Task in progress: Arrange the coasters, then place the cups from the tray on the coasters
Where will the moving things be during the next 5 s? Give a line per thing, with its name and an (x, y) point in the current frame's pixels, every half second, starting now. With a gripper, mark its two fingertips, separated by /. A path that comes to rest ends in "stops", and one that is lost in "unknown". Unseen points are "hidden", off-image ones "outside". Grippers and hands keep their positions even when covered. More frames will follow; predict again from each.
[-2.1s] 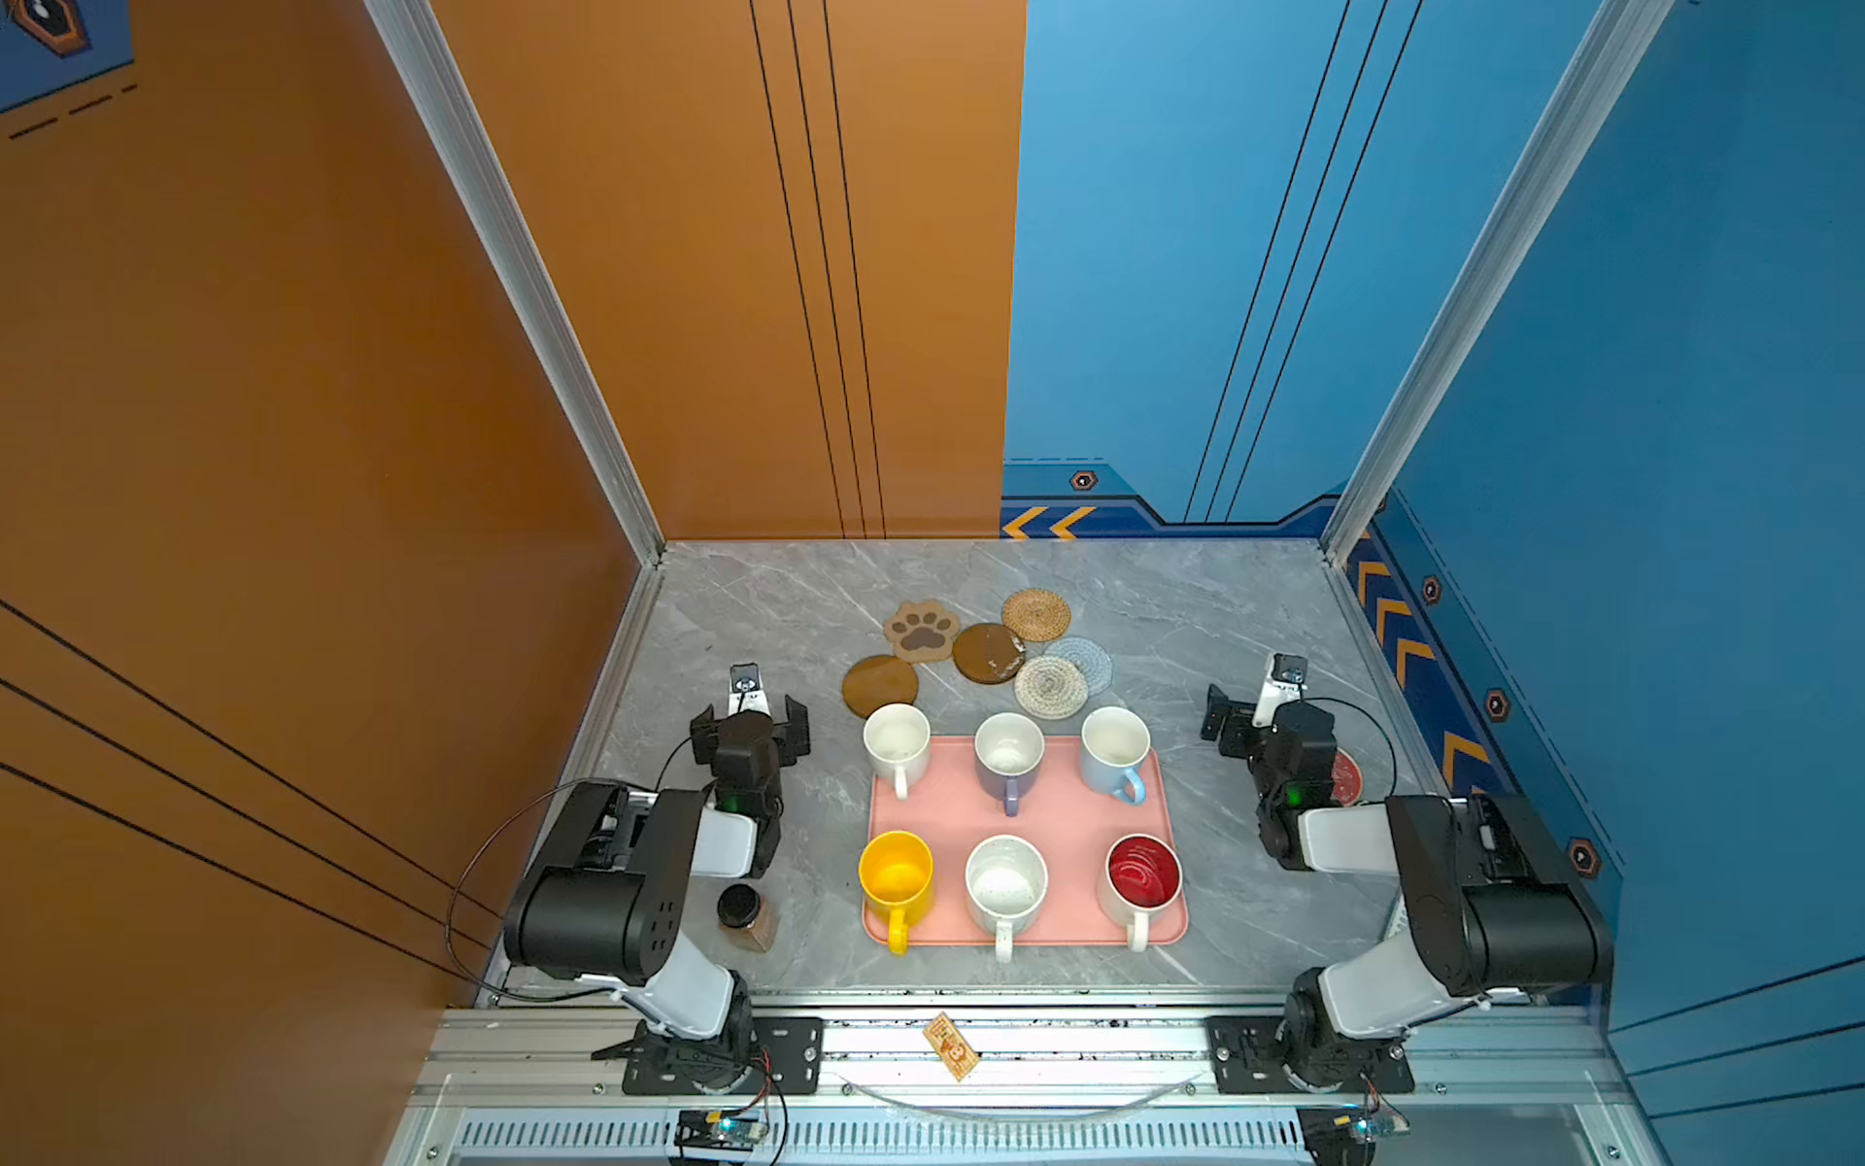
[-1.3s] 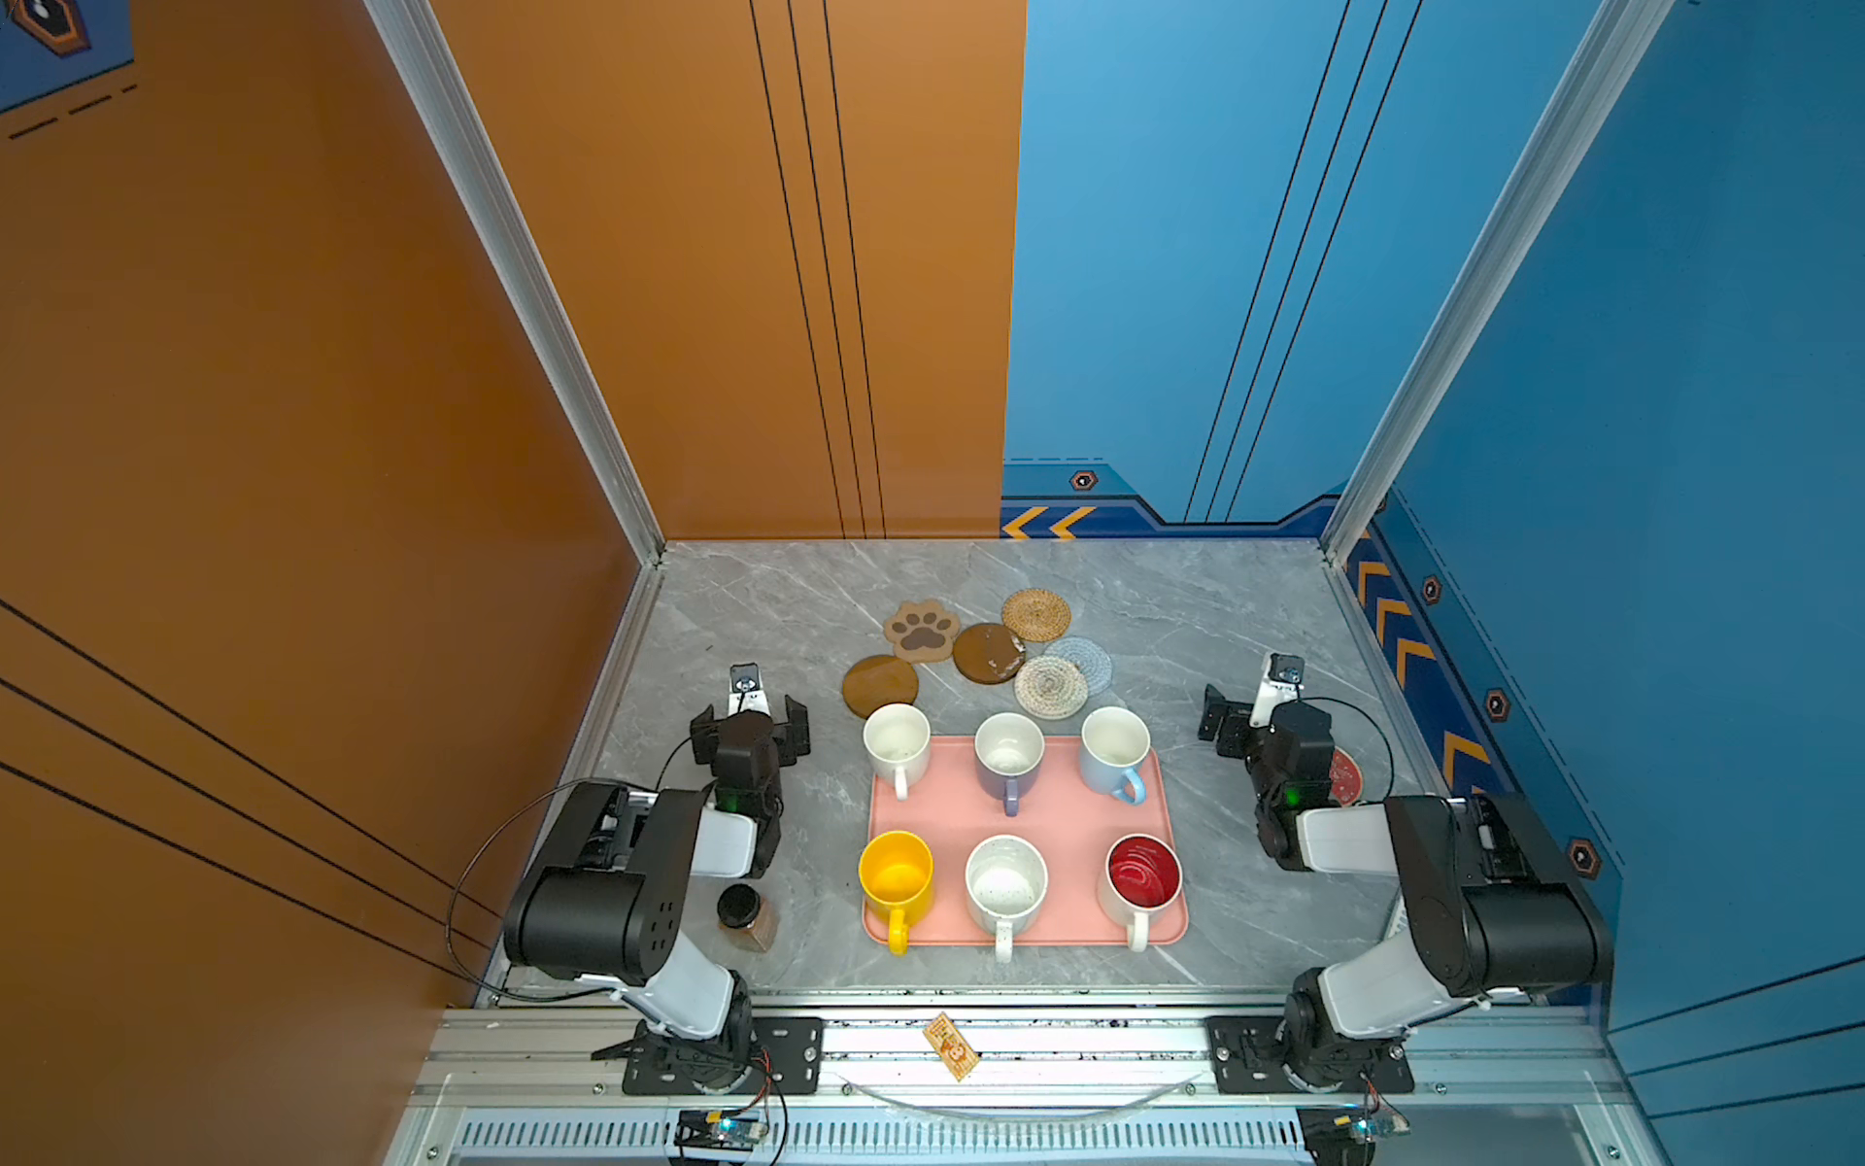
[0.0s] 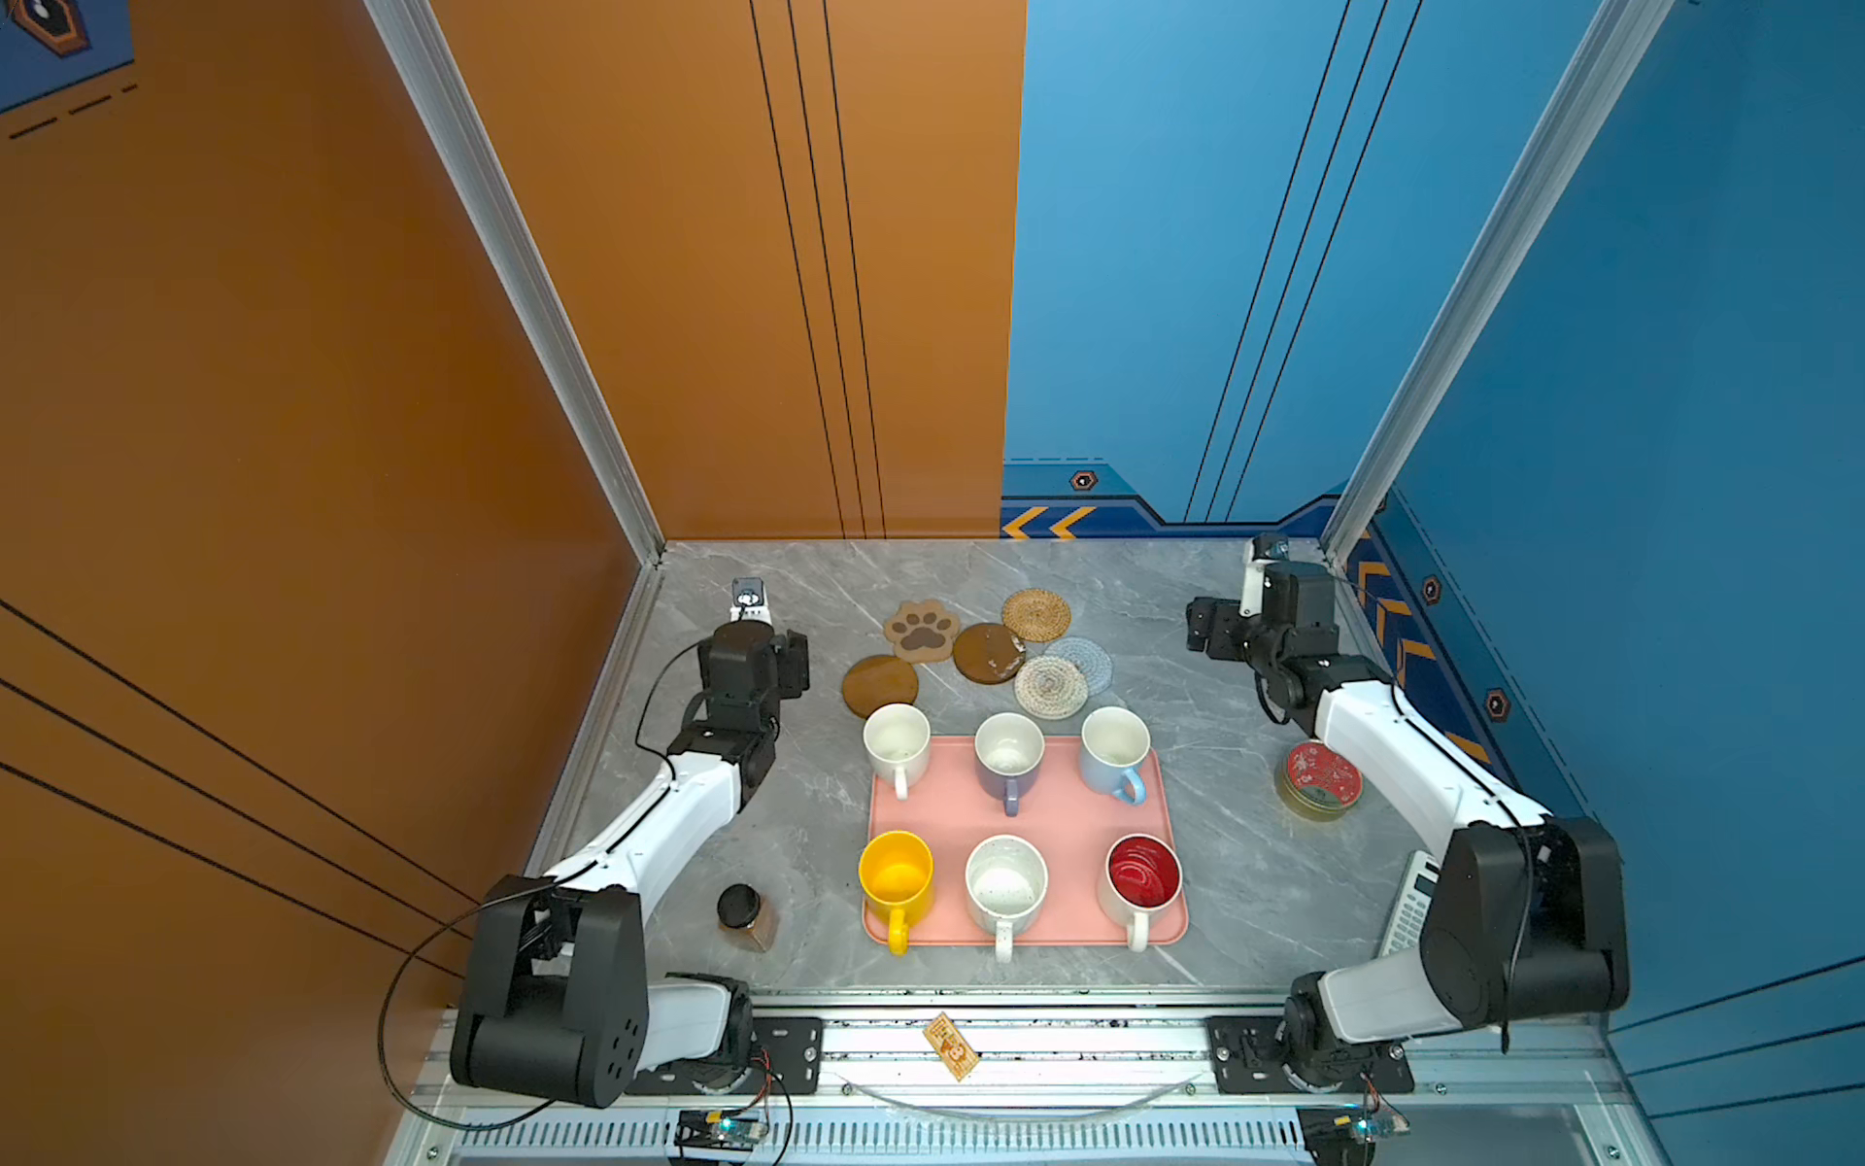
white woven coaster: (1049, 688) (1049, 688) (1049, 688) (1048, 688) (1044, 689) (1041, 692) (1043, 693) (1019, 702) stops
robot's left gripper: (731, 638)/(790, 636) (802, 641)/(851, 640) (860, 665)/(904, 666) (886, 666)/(930, 670) (891, 668)/(934, 672) (895, 670)/(938, 674) (901, 672)/(944, 677) (904, 676)/(946, 682) (907, 678)/(950, 684) stops
robot's right gripper: (1192, 610)/(1259, 615) (1085, 622)/(1126, 619) (1058, 663)/(1091, 666) (1056, 676)/(1084, 682) (1054, 677)/(1078, 683) (1055, 680)/(1075, 687) (1061, 686)/(1080, 693) (1039, 688)/(1056, 695) (1042, 684)/(1055, 690) (1068, 665)/(1071, 665) (1081, 677)/(1083, 677)

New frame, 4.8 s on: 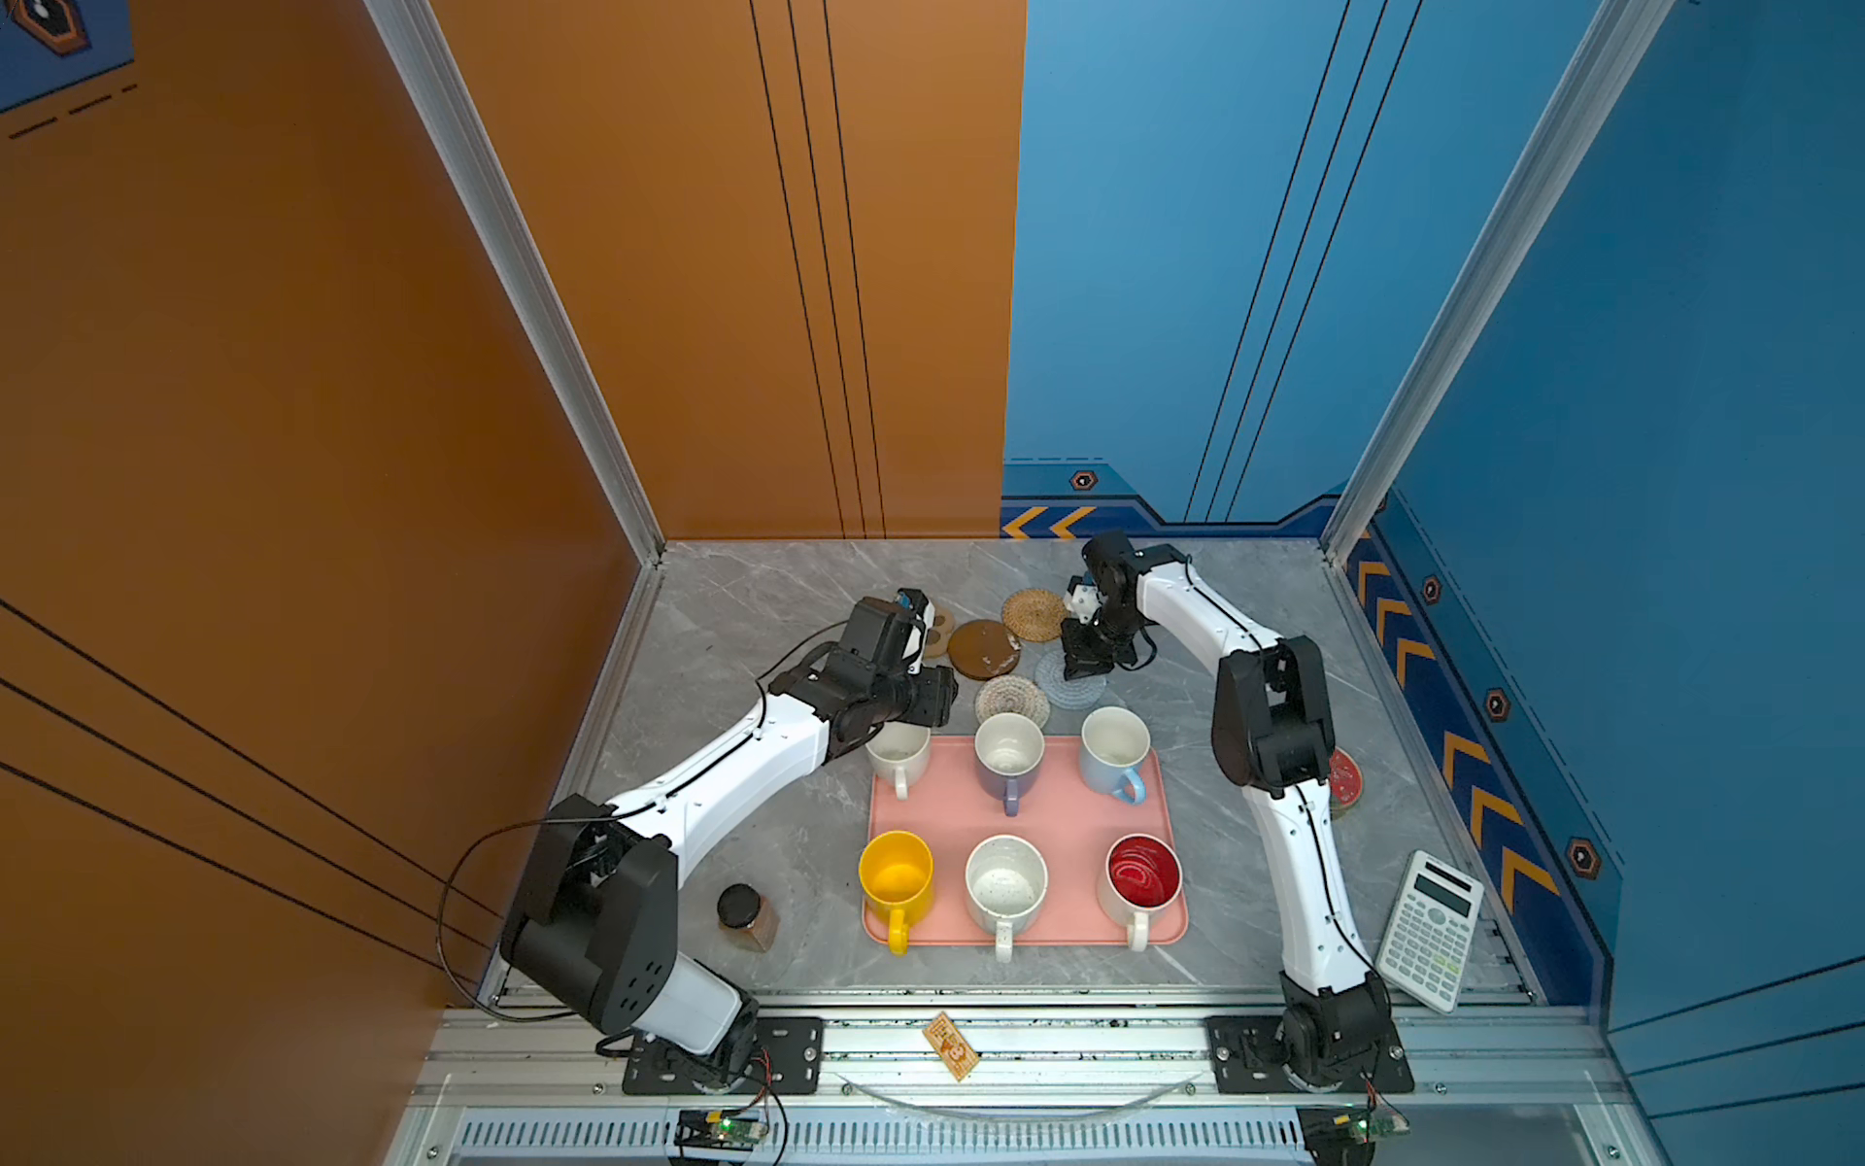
light blue coaster: (1072, 679) (1101, 676) (1148, 664) stops
robot's left gripper: (916, 685)/(958, 691) (920, 686)/(962, 693) (911, 683)/(954, 690) (884, 660)/(930, 668) (848, 618)/(902, 638) (854, 637)/(903, 652) (865, 666)/(910, 676) (864, 681)/(908, 689) (847, 674)/(882, 678) (852, 672)/(890, 676) (877, 675)/(920, 681)
robot's right gripper: (1069, 676)/(1072, 676) (1101, 677)/(1103, 677) (1154, 662)/(1156, 663) (1157, 652)/(1164, 653) (1151, 583)/(1180, 589) (1097, 655)/(1124, 663) stops

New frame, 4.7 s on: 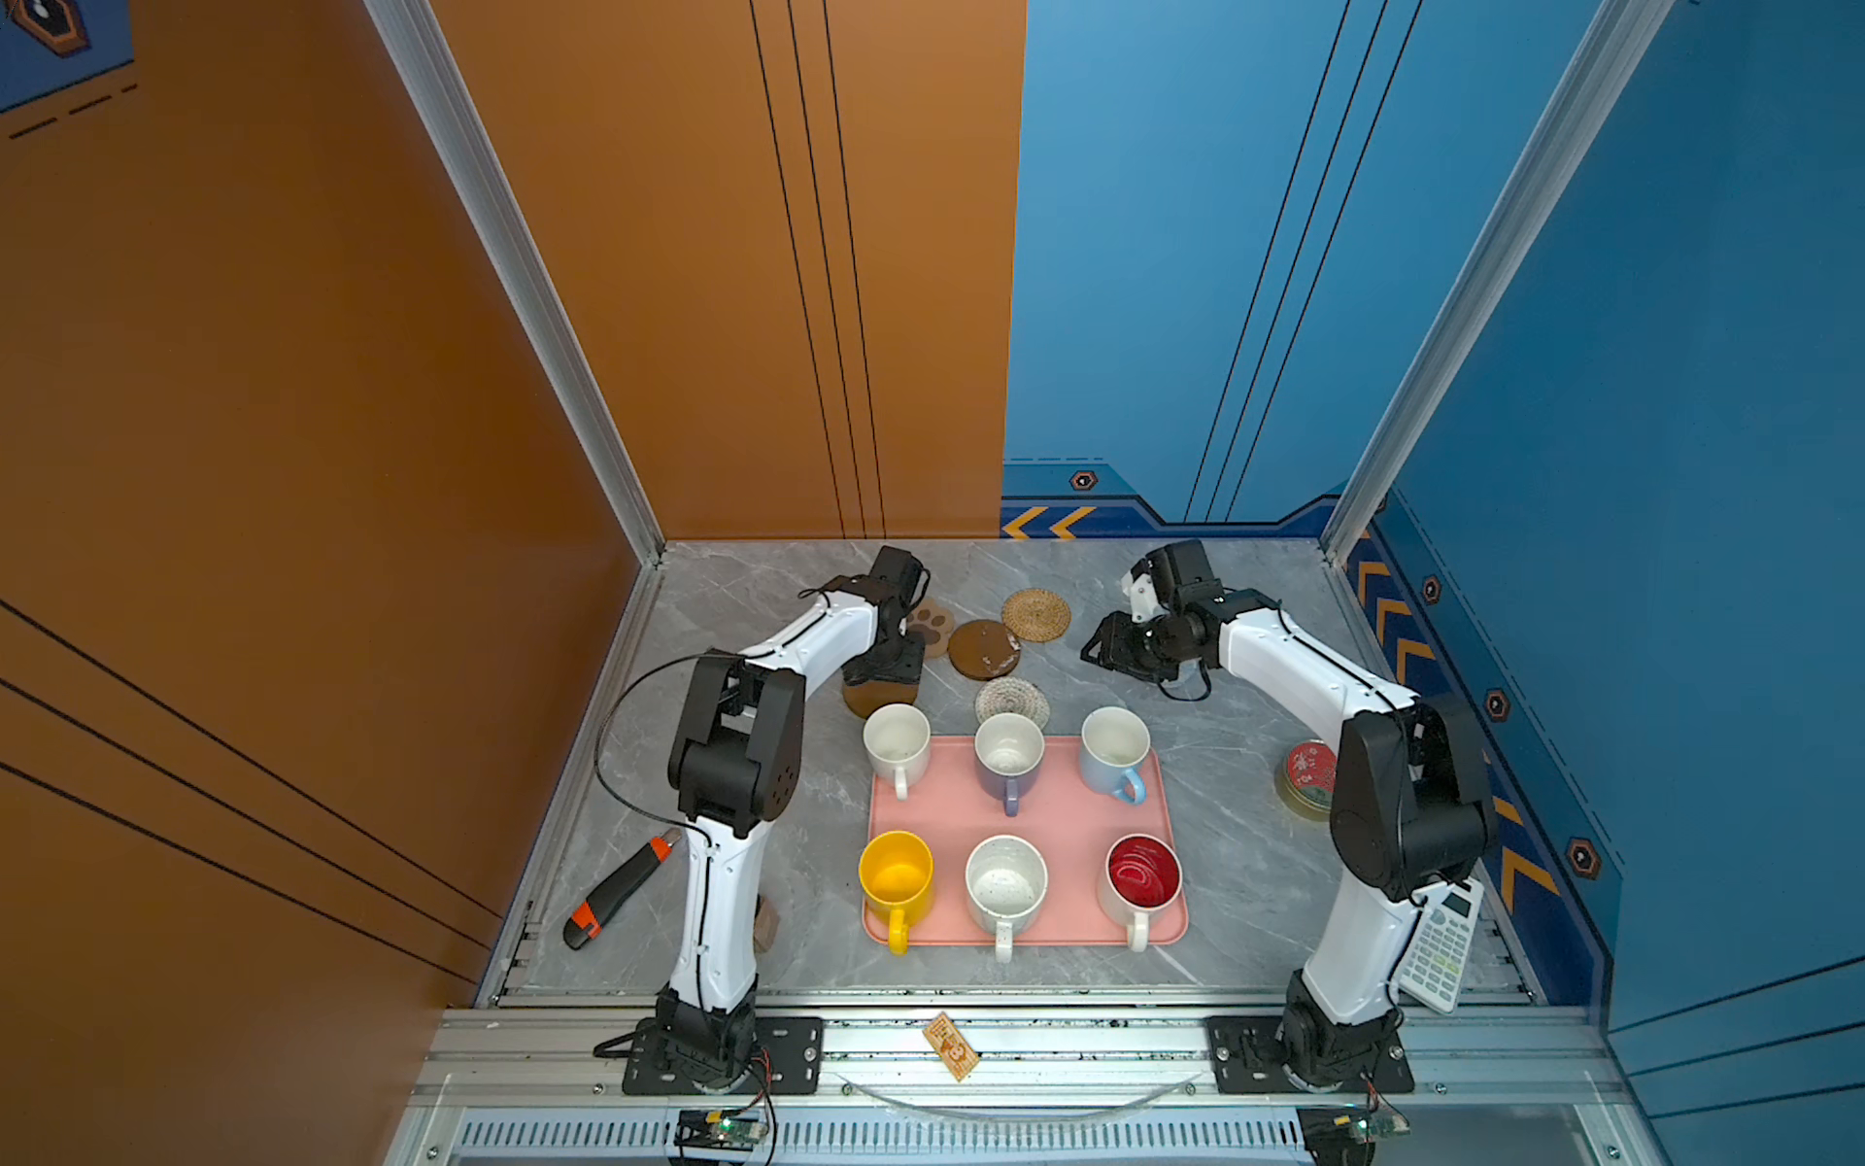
brown wooden coaster: (880, 685) (868, 682) (857, 679) (845, 676) (843, 674) (842, 673) (842, 672) (841, 667) (836, 652) stops
robot's left gripper: (872, 670)/(911, 674) (873, 680)/(920, 687) (862, 679)/(902, 686) (848, 658)/(882, 663) (840, 626)/(871, 628) (801, 689)/(826, 685) (820, 723)/(841, 720) (829, 708)/(849, 704) (824, 690)/(843, 685) (882, 573)/(910, 567) (922, 602)/(953, 596)

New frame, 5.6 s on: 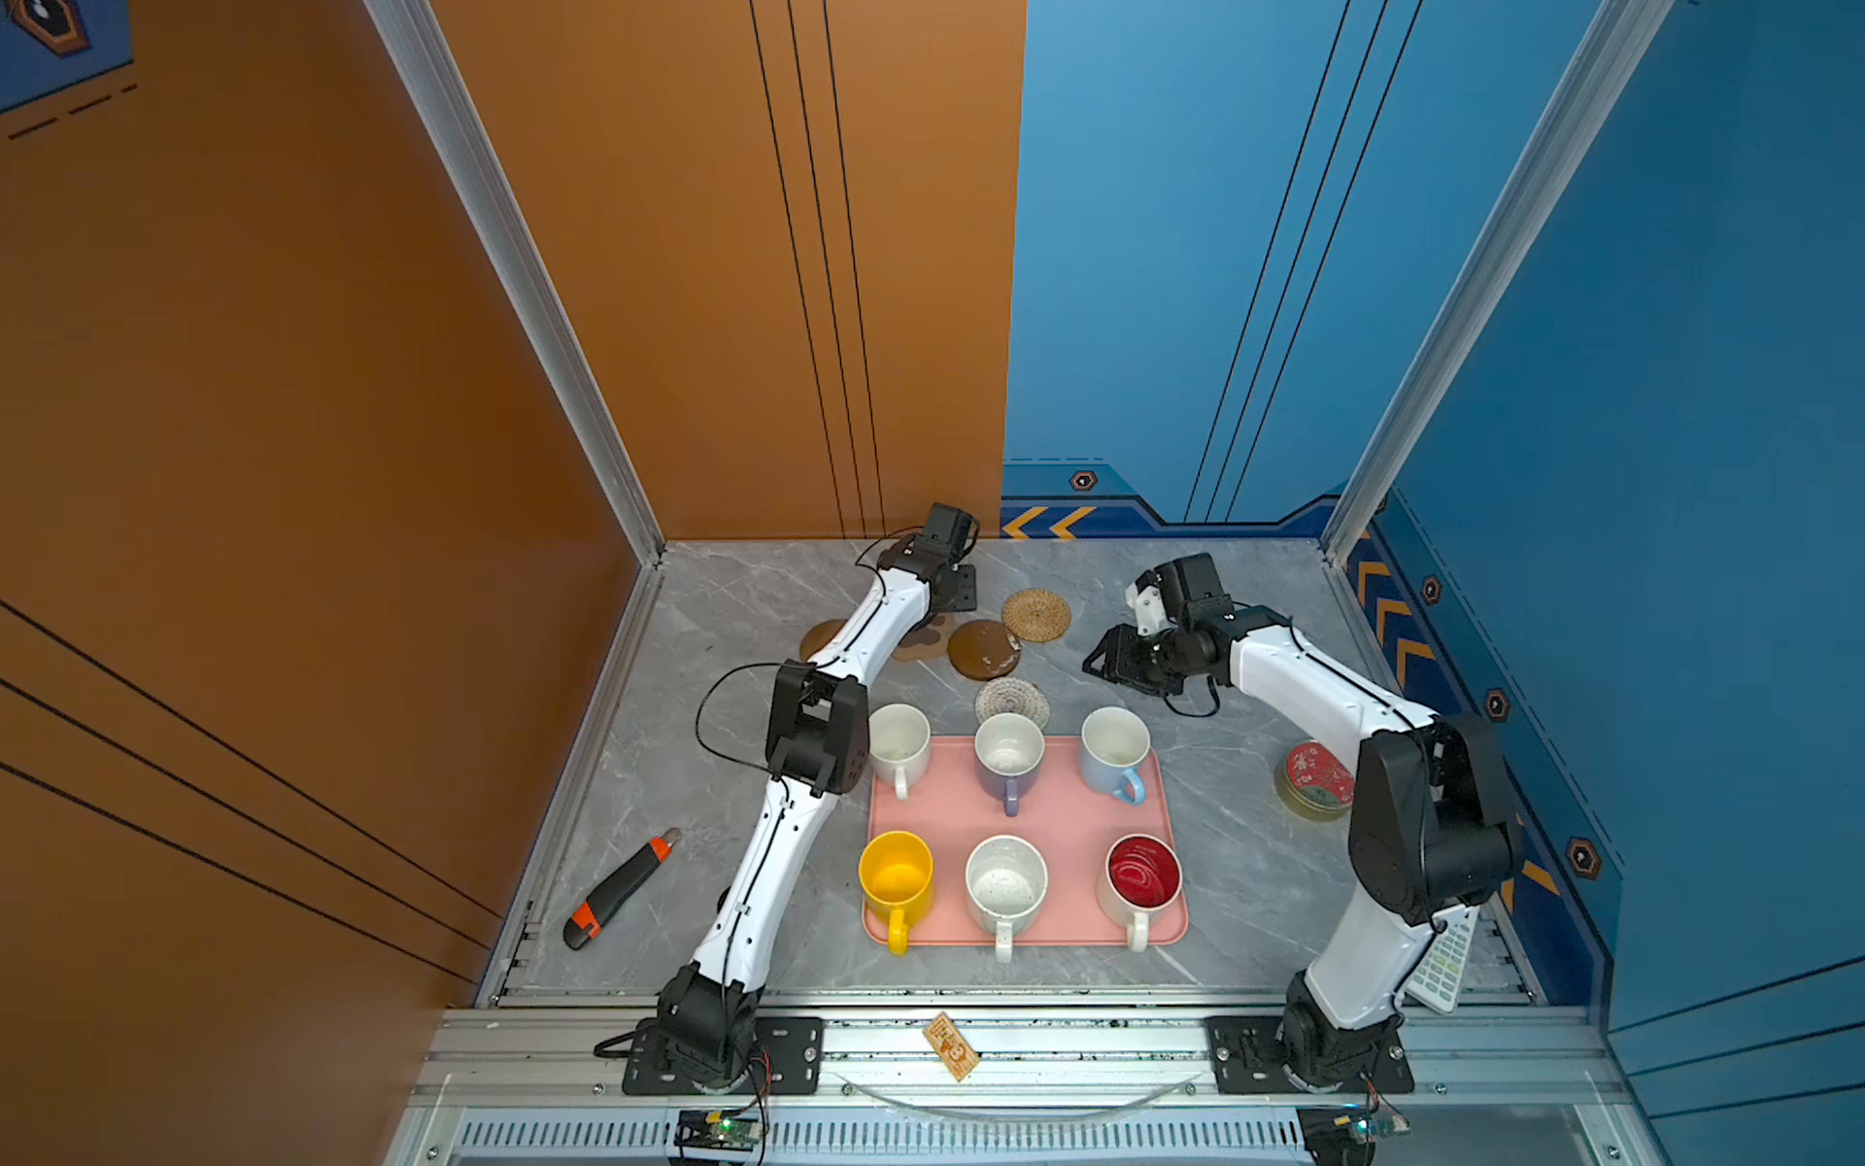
paw-shaped cork coaster: (915, 633) (912, 637) (903, 650) (895, 660) stops
robot's left gripper: (937, 594)/(970, 593) (938, 604)/(962, 604) (925, 626)/(946, 628) (918, 629)/(939, 631) (912, 598)/(937, 600) (946, 603)/(973, 607) (952, 605)/(977, 607) (956, 614)/(978, 614) (960, 621)/(977, 621) (952, 626)/(969, 627) (948, 592)/(966, 594)
robot's right gripper: (1087, 667)/(1114, 675) (1090, 669)/(1118, 678) (1086, 671)/(1113, 680) (1085, 672)/(1112, 681) (1084, 671)/(1111, 680) (1044, 624)/(1066, 632) (1022, 640)/(1043, 649) (1009, 639)/(1029, 649) (988, 652)/(1005, 660) (978, 661)/(995, 667) (993, 645)/(1013, 651)

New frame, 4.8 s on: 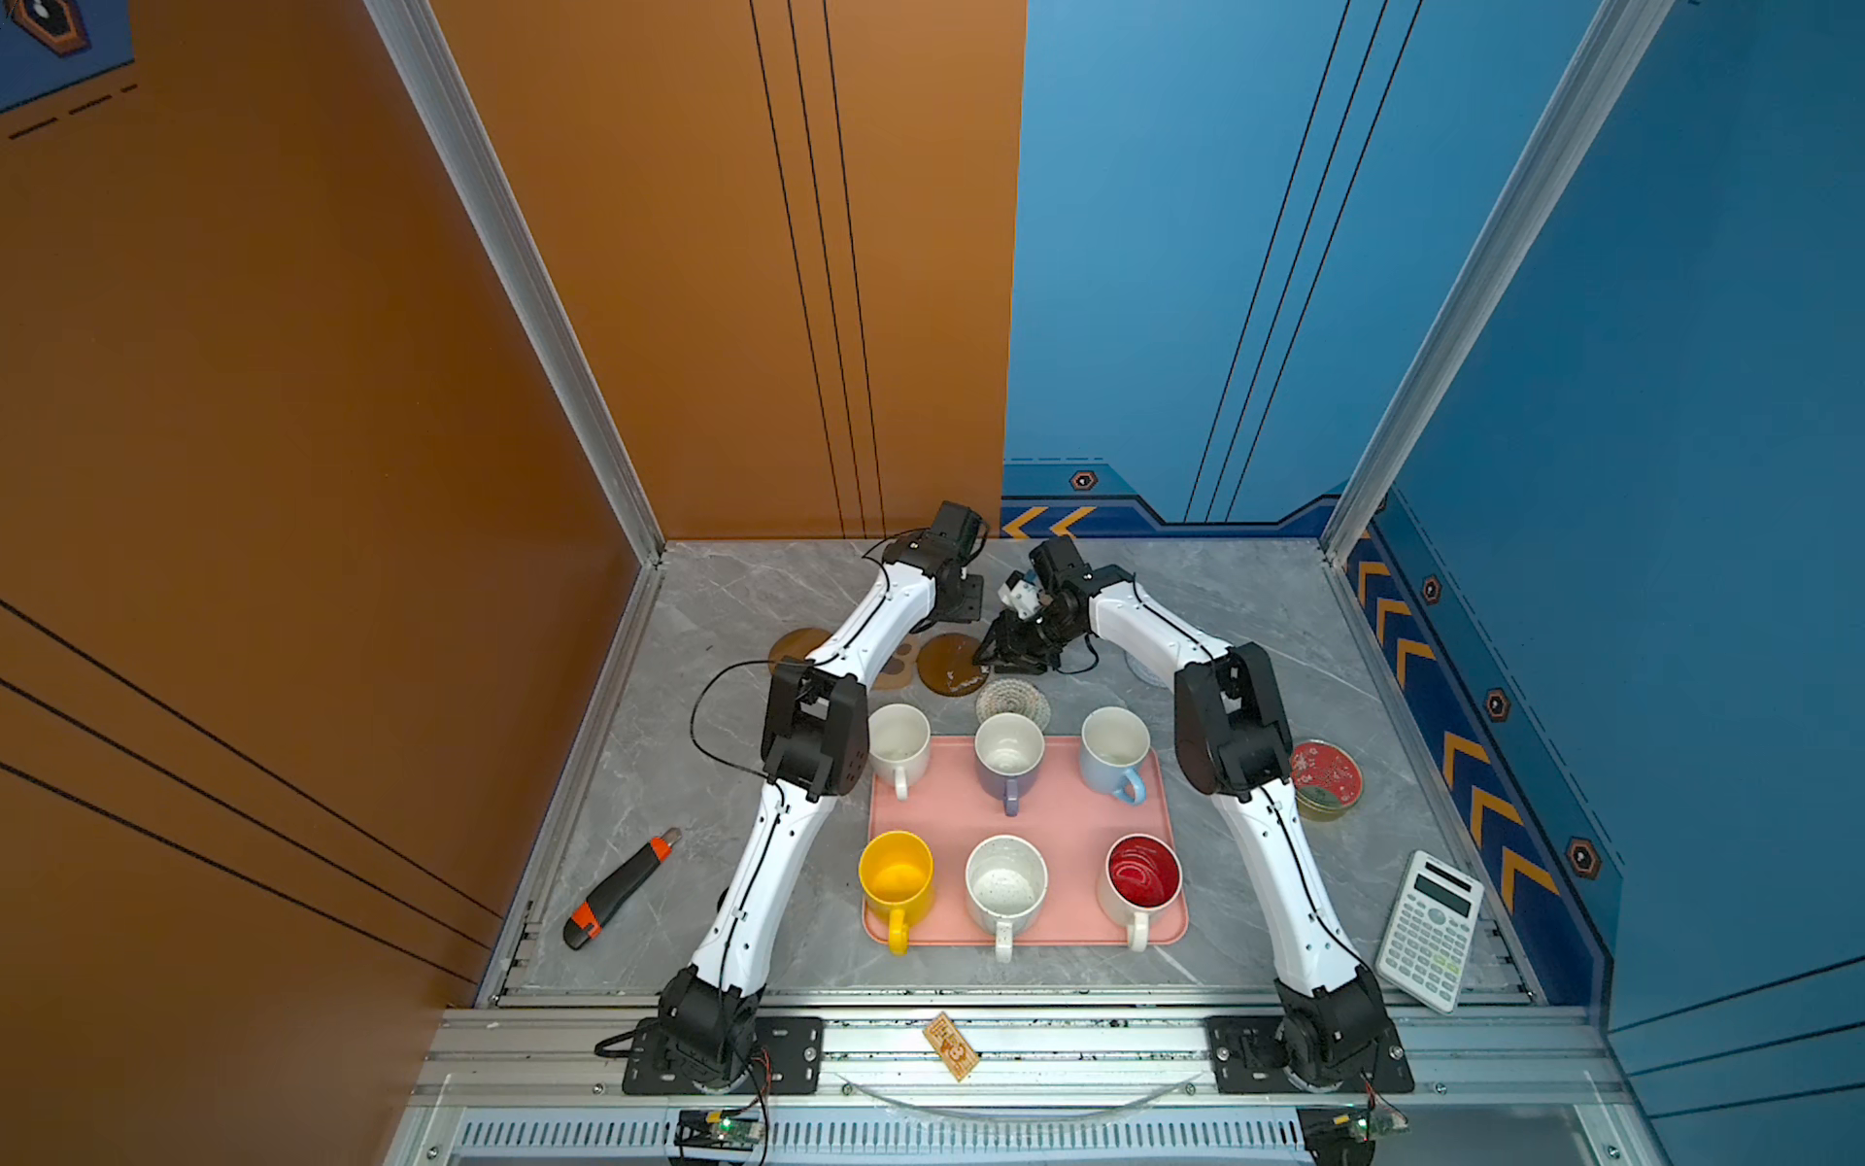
white woven coaster: (1011, 705) (1011, 705) (1013, 705) (1016, 705) (1035, 693) (1069, 673) (1091, 669) (1109, 662) stops
robot's left gripper: (949, 607)/(967, 608) (940, 581)/(959, 582) (934, 602)/(953, 604) (933, 609)/(952, 611) (922, 626)/(942, 628) (916, 626)/(935, 628) stops
robot's right gripper: (977, 661)/(996, 668) (1014, 645)/(1025, 646) (1021, 685)/(1029, 685) (1027, 705)/(1034, 704) (1057, 691)/(1058, 691) (1088, 673)/(1090, 673) (1112, 666)/(1113, 667) (1138, 661)/(1139, 661) (1149, 650)/(1150, 650) (1178, 659)/(1179, 660) (1185, 669)/(1186, 669)

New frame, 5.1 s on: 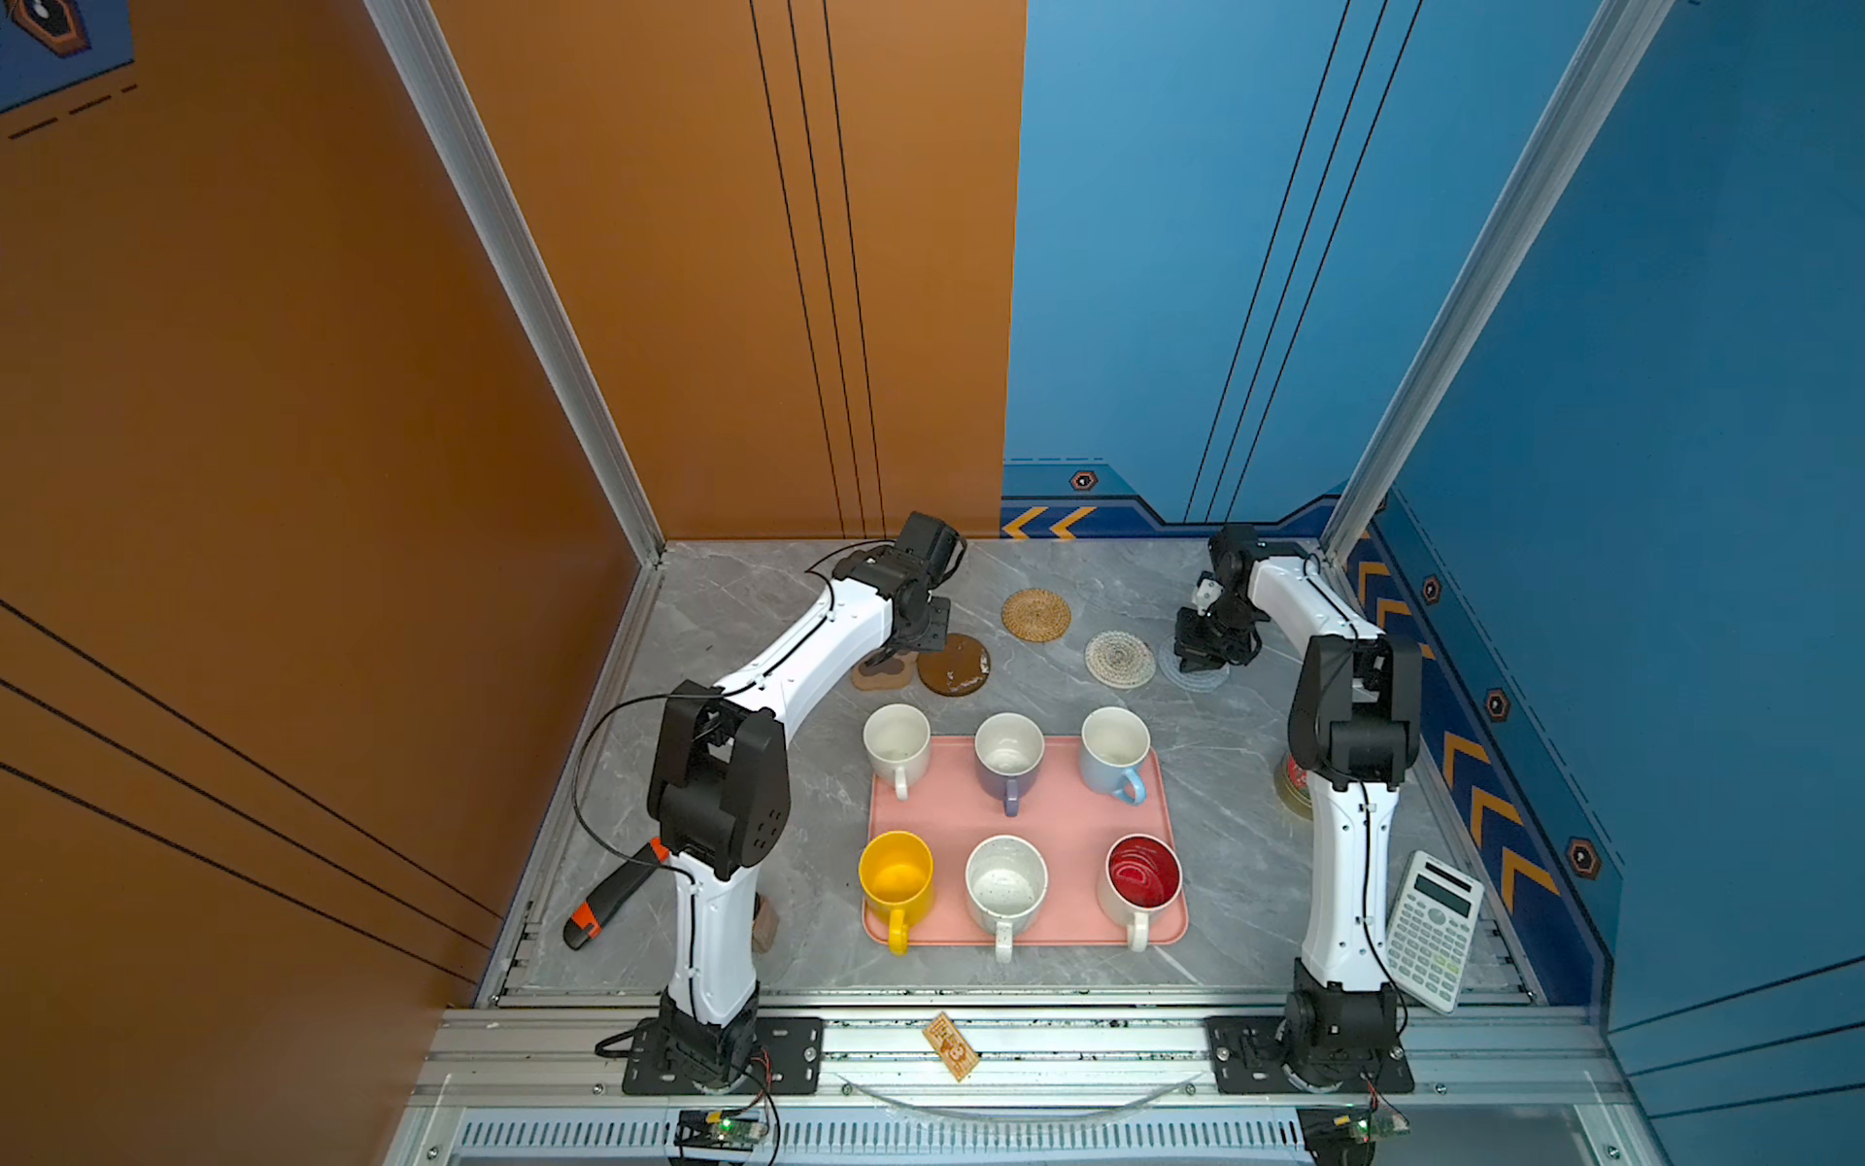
tan rattan coaster: (1037, 615) (1037, 615) (1037, 615) (1037, 615) (1038, 617) (1041, 629) (1043, 645) (1046, 661) stops
robot's left gripper: (904, 630)/(923, 633) (900, 623)/(921, 625) (890, 621)/(911, 623) (878, 635)/(900, 636) (877, 642)/(899, 642) (874, 644)/(896, 644) (875, 646)/(897, 647) (874, 649)/(896, 649) (872, 652)/(894, 652) (876, 638)/(899, 638) (897, 577)/(930, 580)
robot's right gripper: (1184, 668)/(1186, 669) (1169, 648)/(1175, 650) (1061, 594)/(1068, 595) (1037, 610)/(1043, 613) (1033, 614)/(1038, 616) (1038, 632)/(1042, 633) (1042, 653)/(1045, 654) (1046, 662)/(1049, 662) (1046, 664)/(1049, 664) (1038, 629)/(1046, 631) (1055, 536)/(1074, 539)

